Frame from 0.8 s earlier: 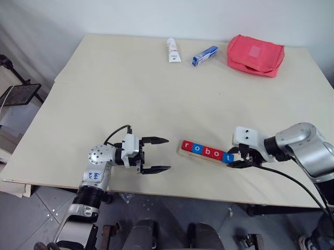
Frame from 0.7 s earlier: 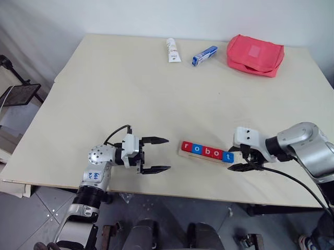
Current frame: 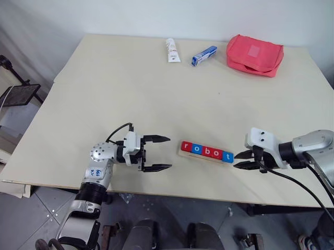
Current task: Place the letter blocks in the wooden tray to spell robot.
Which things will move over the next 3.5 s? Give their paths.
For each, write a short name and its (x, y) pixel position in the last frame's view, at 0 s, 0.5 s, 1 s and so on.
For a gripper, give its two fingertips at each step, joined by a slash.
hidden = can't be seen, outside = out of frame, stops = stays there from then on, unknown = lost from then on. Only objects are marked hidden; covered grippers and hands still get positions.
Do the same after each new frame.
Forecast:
left gripper: (171, 140)/(172, 166) (170, 140)/(171, 166) (169, 141)/(170, 167) (169, 141)/(171, 167) (170, 142)/(171, 168) (170, 142)/(171, 168) (169, 142)/(170, 168) (158, 132)/(162, 156)
right gripper: (234, 157)/(233, 166) (228, 161)/(228, 163) (227, 160)/(226, 162) (227, 162)/(226, 164) (227, 164)/(226, 166) (226, 163)/(225, 165) (228, 166)/(228, 168) (257, 154)/(253, 169)

